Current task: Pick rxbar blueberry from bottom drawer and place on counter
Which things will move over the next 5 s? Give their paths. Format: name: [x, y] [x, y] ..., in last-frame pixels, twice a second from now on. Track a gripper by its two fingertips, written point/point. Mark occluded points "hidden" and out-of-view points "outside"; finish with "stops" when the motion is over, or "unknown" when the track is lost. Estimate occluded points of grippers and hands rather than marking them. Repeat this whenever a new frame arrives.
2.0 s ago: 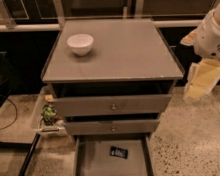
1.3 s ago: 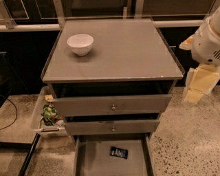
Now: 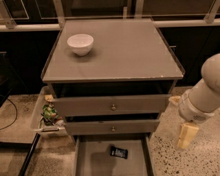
robot gripper: [169, 99]/[179, 149] [167, 102]/[176, 151] [159, 110]/[167, 155] [154, 117]/[159, 160] [148, 123]/[152, 165] [144, 128]/[146, 168] [142, 128]/[144, 167] [141, 126]/[142, 163] [141, 125]/[142, 161] [140, 128]/[139, 162] [138, 130]/[137, 164]

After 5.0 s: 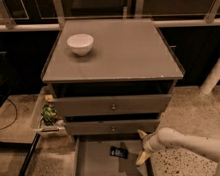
robot gripper: [138, 130]/[137, 164] [134, 134]/[134, 167] [129, 140]/[129, 169] [128, 141]/[127, 170] [127, 140]/[125, 169] [126, 140]/[123, 168] [124, 140]/[121, 167] [123, 142]/[120, 169] [124, 141]/[121, 168] [121, 146]/[119, 163] [120, 151]/[118, 161]

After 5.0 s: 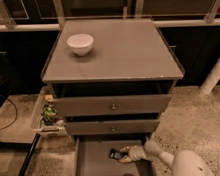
dark blue rxbar blueberry: [118, 155] [118, 155] [118, 155] [121, 154] [126, 150] [132, 144] [139, 136] [139, 135] [141, 133] [142, 130] [147, 121]
robot gripper: [120, 151]/[118, 161] [120, 150]/[118, 160] [120, 151]/[118, 161] [122, 150]/[121, 159] [127, 145]/[126, 156] [134, 139]/[133, 151] [139, 131]/[141, 143] [140, 130]/[141, 142] [141, 128]/[142, 140] [142, 124]/[144, 137] [146, 114]/[149, 128]

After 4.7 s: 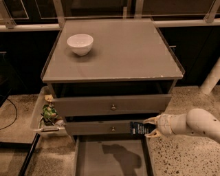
dark blue rxbar blueberry: [143, 129] [148, 117] [153, 106] [156, 97] [154, 90] [147, 73] [143, 60] [141, 51] [140, 46] [135, 40] [132, 42]
robot gripper: [143, 122]/[145, 135] [148, 110]/[150, 124] [153, 99]/[156, 114] [155, 90]/[158, 105] [152, 82]/[156, 98] [148, 63]/[152, 81] [144, 49]/[149, 67] [142, 41]/[147, 58] [141, 36]/[145, 54] [136, 31]/[138, 48] [134, 34]/[134, 49]

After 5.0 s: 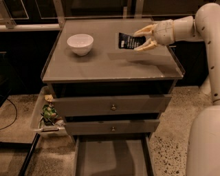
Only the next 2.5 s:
dark blue rxbar blueberry: [132, 42] [133, 45] [134, 49] [133, 48] [133, 52] [133, 56]
robot gripper: [134, 34]/[134, 49] [134, 38]/[136, 52] [134, 41]/[137, 55] [134, 40]/[136, 54] [134, 33]/[139, 58] [134, 27]/[142, 63]

